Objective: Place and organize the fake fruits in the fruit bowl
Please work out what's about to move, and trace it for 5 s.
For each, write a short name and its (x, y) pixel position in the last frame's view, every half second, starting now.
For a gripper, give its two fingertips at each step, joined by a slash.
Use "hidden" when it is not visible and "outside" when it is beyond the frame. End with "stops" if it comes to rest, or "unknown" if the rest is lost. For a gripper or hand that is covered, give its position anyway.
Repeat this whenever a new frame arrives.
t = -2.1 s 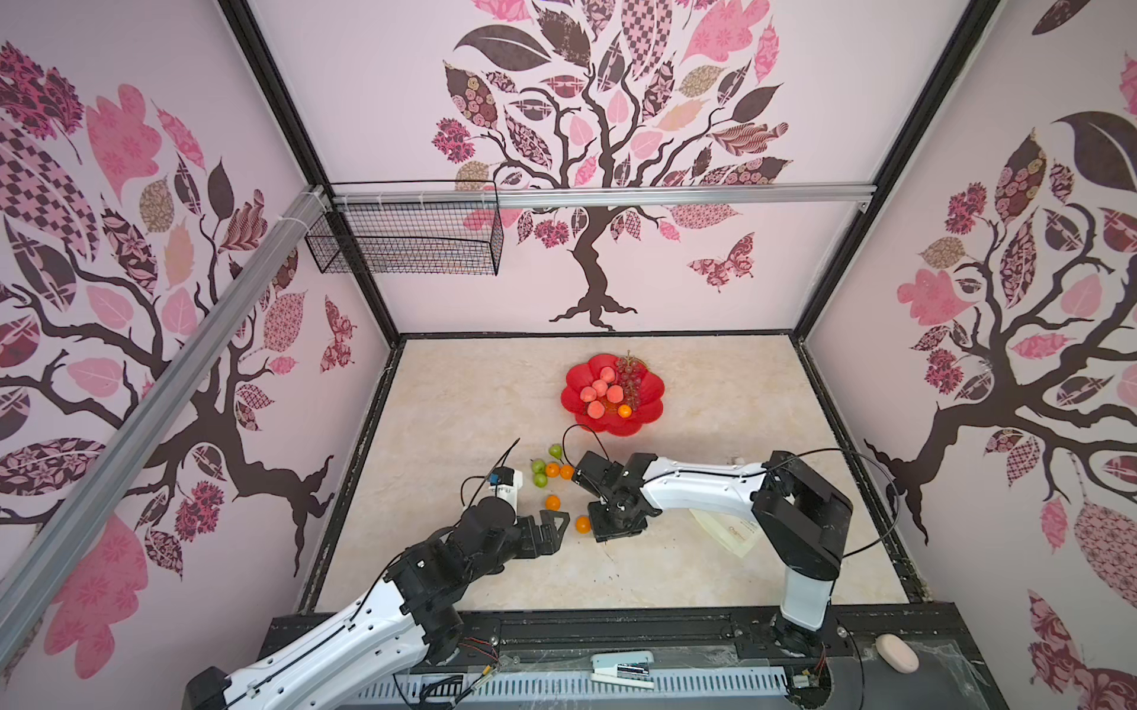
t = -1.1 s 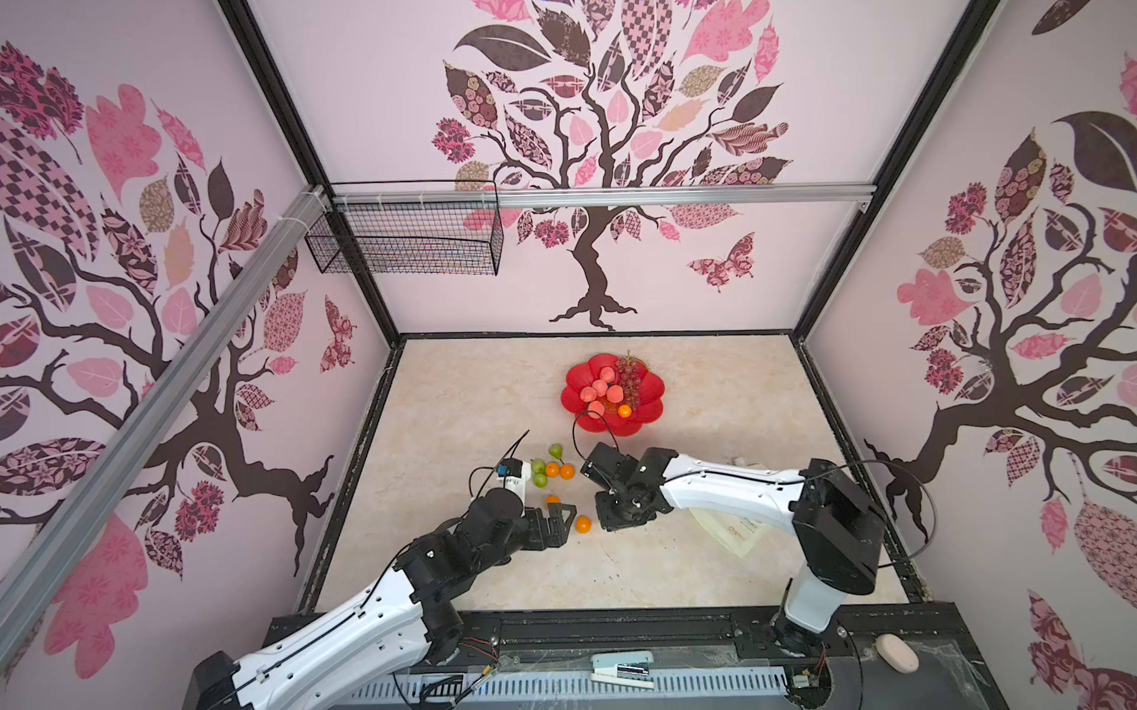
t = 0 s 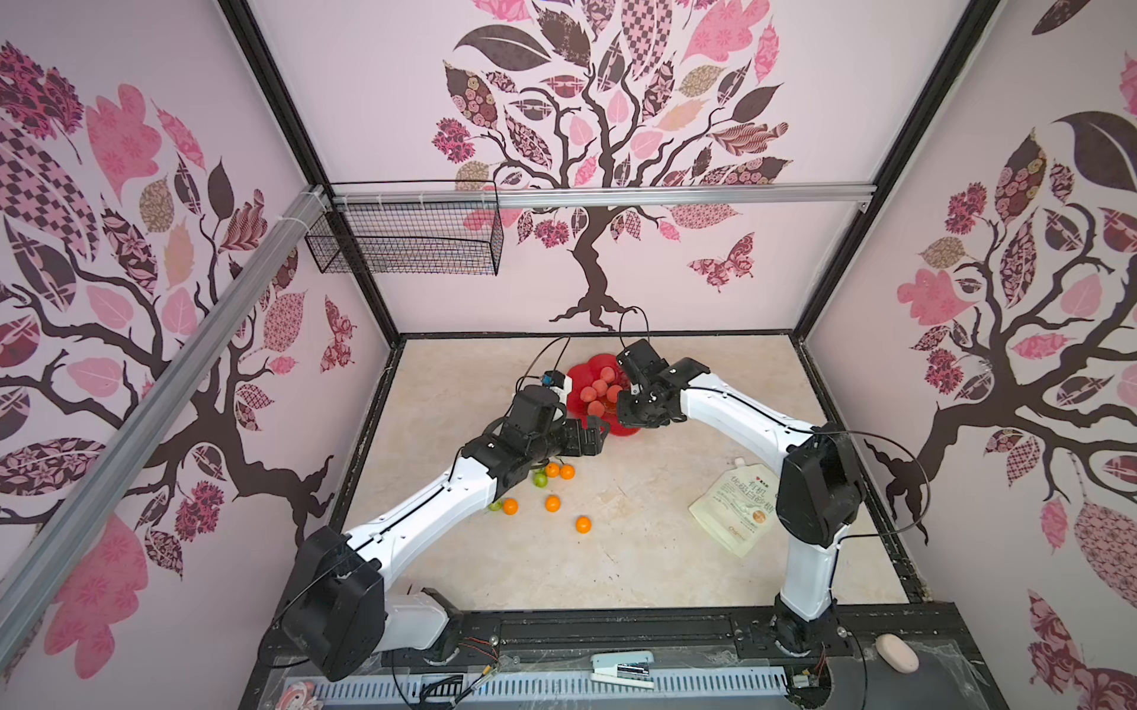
robot's left gripper: (567, 426)/(607, 426) (552, 416)/(589, 411) (556, 417)/(591, 411) (560, 422)/(594, 415) (559, 426)/(594, 419) (549, 433)/(591, 431) (528, 487)/(570, 482) (514, 517)/(553, 507) (507, 526)/(546, 509) (500, 528)/(538, 509) (499, 529)/(537, 509)
robot's right gripper: (622, 419)/(634, 420) (605, 415)/(617, 416) (609, 419)/(620, 419) (610, 424)/(623, 424) (605, 411)/(622, 412) (622, 409)/(640, 411) (610, 475)/(630, 474) (582, 519)/(603, 516) (572, 521)/(592, 518) stops

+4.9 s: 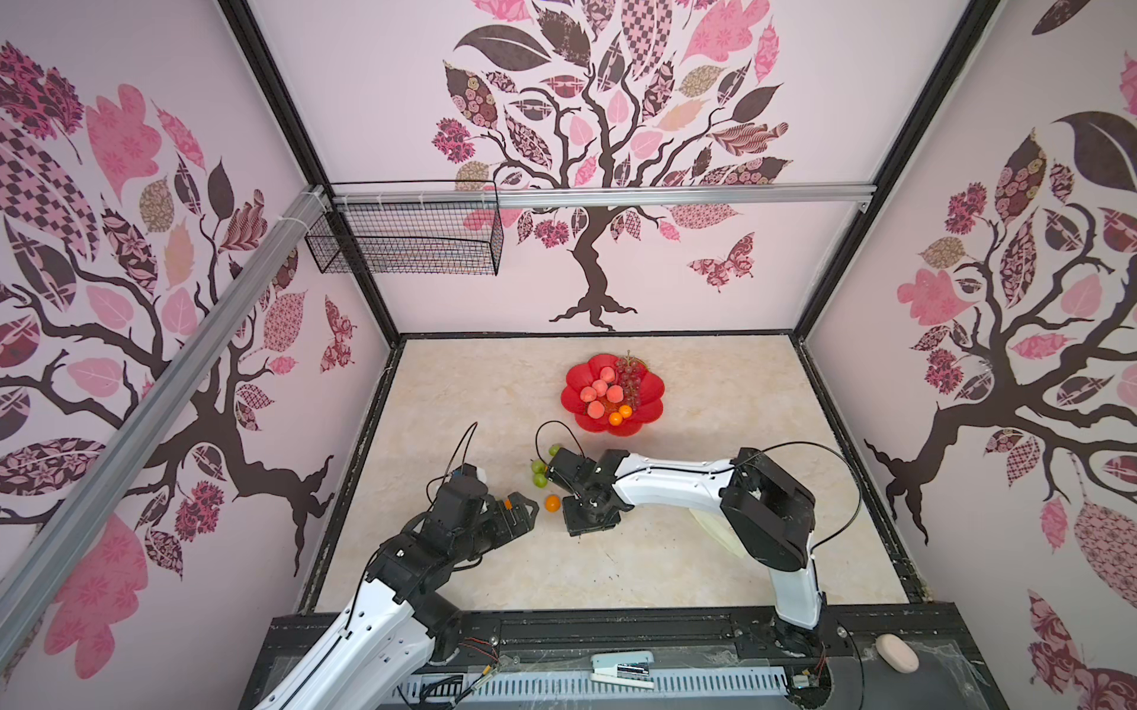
robot's left gripper: (499, 528)/(537, 508) (499, 528)/(537, 507) (503, 518)/(544, 500) (507, 482)/(549, 468) (534, 439)/(575, 427) (550, 411)/(590, 401) (551, 389)/(586, 379) (558, 390)/(590, 382) (561, 389)/(591, 382) (556, 391)/(588, 383) (529, 431)/(566, 420)
robot's right gripper: (572, 529)/(591, 526) (574, 529)/(590, 526) (576, 527)/(591, 525) (605, 487)/(619, 487) (619, 430)/(632, 432) (618, 403)/(630, 406) (606, 398)/(618, 400) (605, 405)/(617, 407) (606, 404)/(620, 405) (606, 397)/(620, 399) (610, 411)/(626, 412)

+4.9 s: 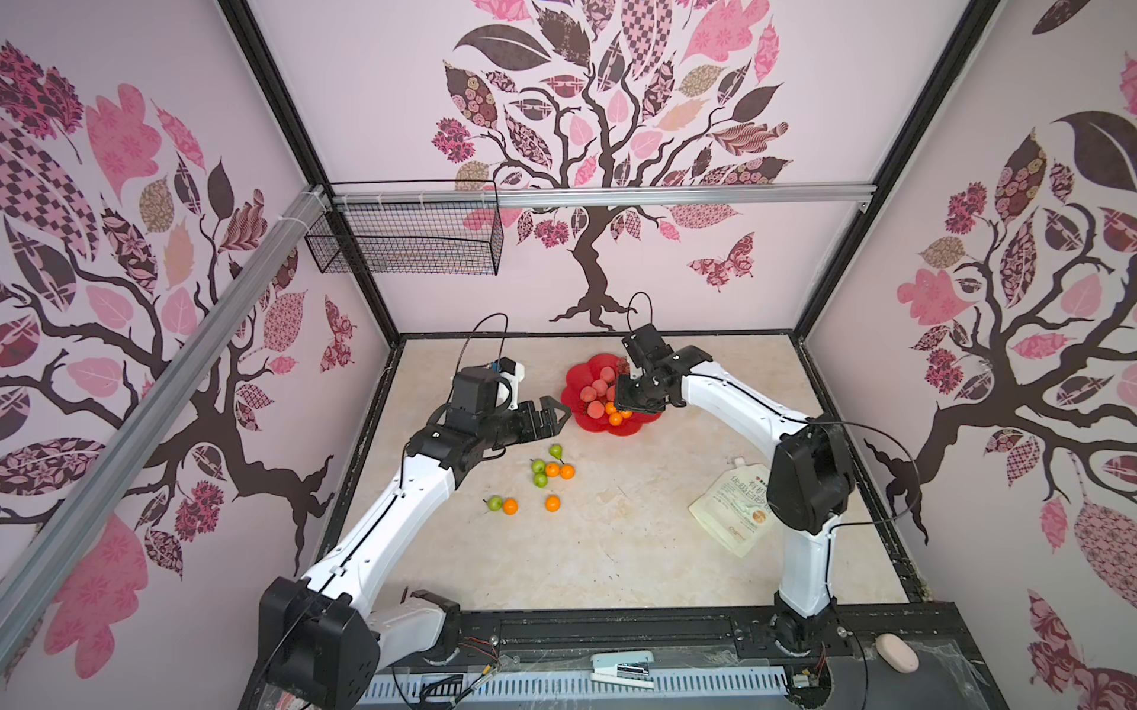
robot's left gripper: (533, 422)/(569, 413) (511, 476)/(549, 463) (490, 501)/(524, 476) (474, 497)/(500, 464) (477, 496)/(502, 464) (478, 496)/(503, 464) (479, 494)/(504, 463) (489, 485)/(513, 459) (519, 484)/(549, 464) (554, 466)/(588, 453) (572, 444)/(607, 432)
robot's right gripper: (613, 405)/(628, 407) (586, 470)/(603, 469) (551, 488)/(569, 486) (542, 497)/(560, 494) (544, 505)/(562, 501) (546, 508)/(563, 504) (548, 508)/(563, 504) (554, 505)/(567, 502) (583, 471)/(596, 470) (616, 448)/(628, 448) (625, 416)/(637, 415)

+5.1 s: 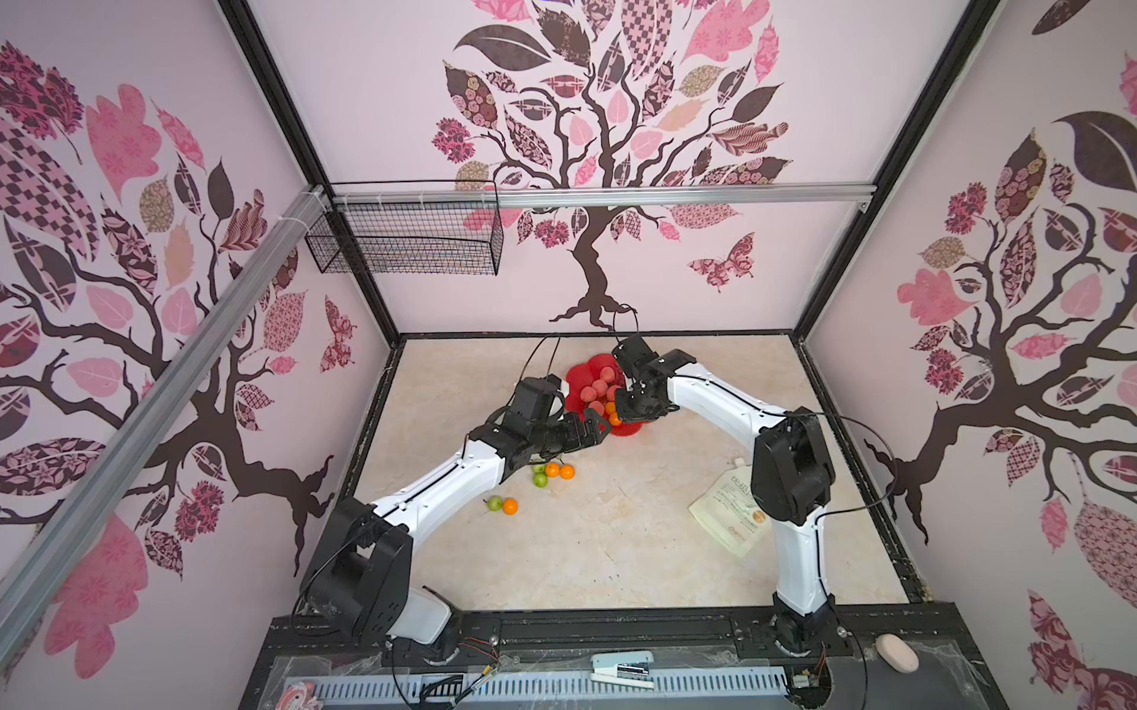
robot's left gripper: (575, 439)/(609, 427) (576, 438)/(611, 425) (575, 437)/(610, 425) (574, 437)/(608, 424) (564, 431)/(600, 419) (525, 460)/(562, 446) (501, 492)/(535, 470) (492, 494)/(519, 465) stops
robot's right gripper: (625, 416)/(637, 415) (625, 417)/(636, 416) (626, 422)/(638, 421) (624, 423)/(640, 421) (622, 416)/(640, 414) (610, 424)/(628, 423) (564, 462)/(582, 455) (559, 474)/(575, 467) stops

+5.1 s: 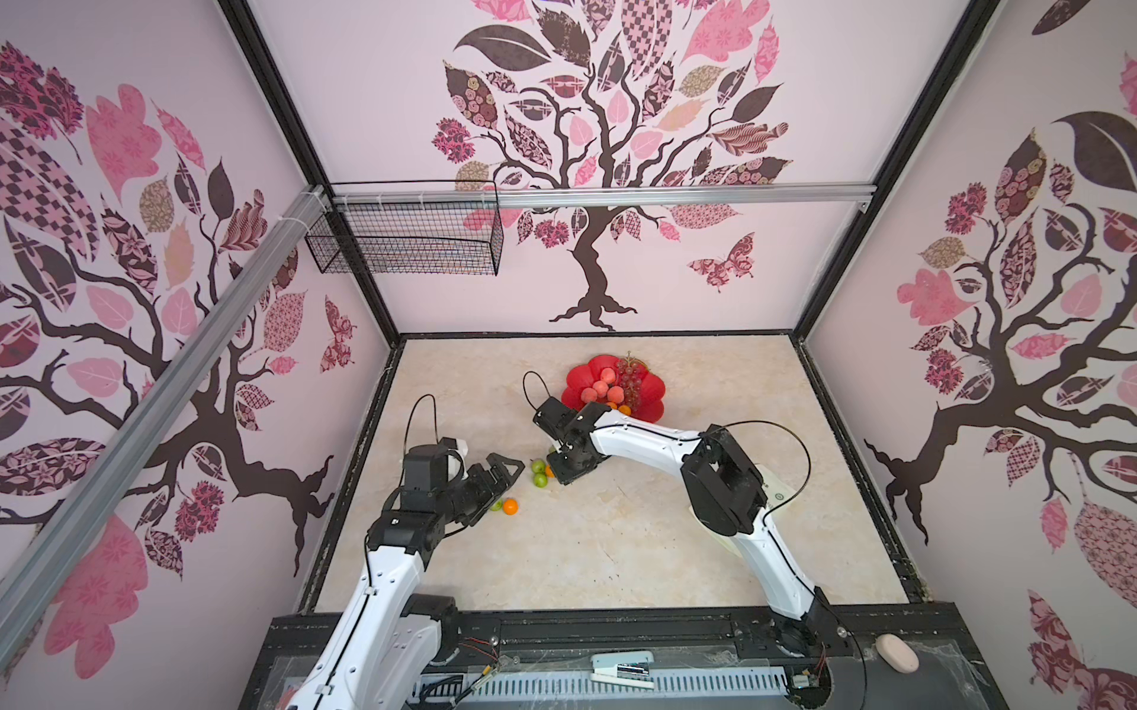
robot's left gripper: (497, 494)/(523, 466) (512, 485)/(541, 463) (536, 463)/(568, 446) (571, 446)/(606, 439) (580, 430)/(617, 426) (581, 431)/(617, 426) (582, 433)/(618, 429) (577, 431)/(615, 427) (541, 442)/(581, 435) (501, 479)/(537, 460) (495, 483)/(520, 456)
robot's right gripper: (563, 477)/(575, 470) (575, 468)/(587, 463) (606, 440)/(618, 438) (626, 414)/(637, 413) (632, 417)/(643, 417) (629, 417)/(640, 417) (627, 417)/(642, 417) (625, 414)/(642, 414) (605, 414)/(623, 414) (563, 449)/(582, 446) (549, 459)/(567, 457)

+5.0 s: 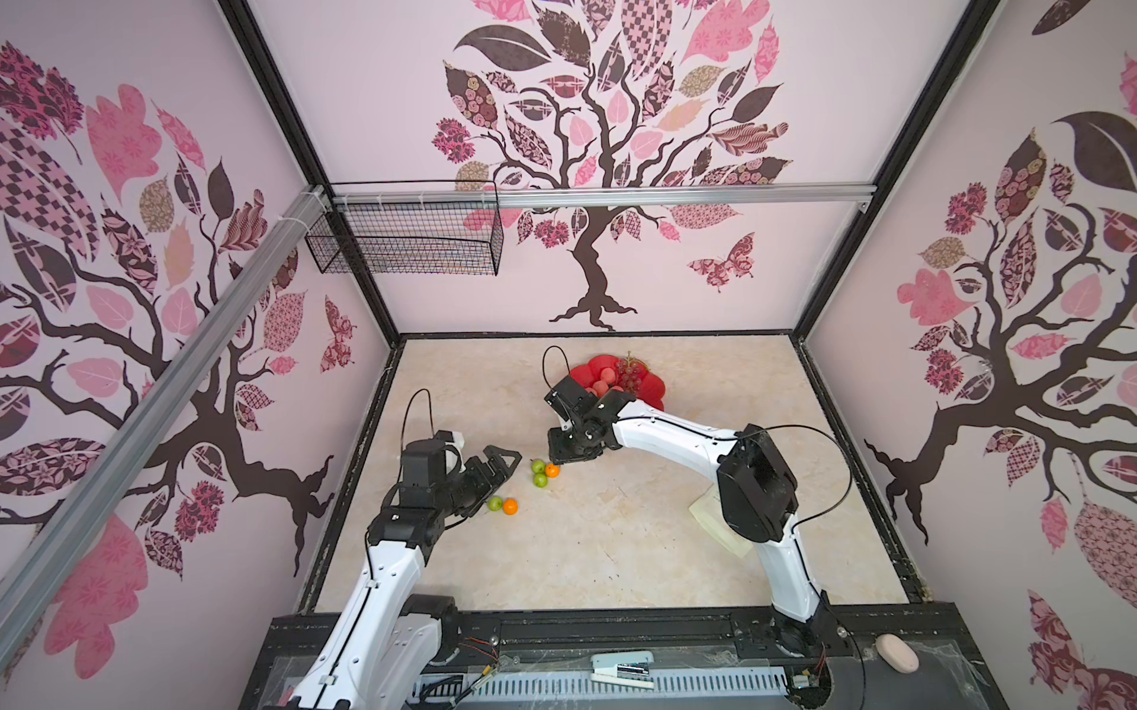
robot's left gripper: (495, 484)/(520, 457) (499, 482)/(523, 455) (499, 482)/(523, 455) (499, 482)/(523, 456) (497, 484)/(522, 457) (501, 476)/(529, 455) (510, 470)/(540, 451) (541, 454)/(576, 443) (567, 445)/(604, 439) stops
robot's right gripper: (549, 458)/(568, 456) (544, 467)/(562, 465) (544, 472)/(561, 470) (547, 474)/(562, 472) (549, 474)/(561, 472) (552, 468)/(563, 467) (583, 439)/(595, 439) (614, 426)/(626, 426) (631, 411)/(643, 411) (629, 419)/(640, 418) (627, 423)/(640, 423)

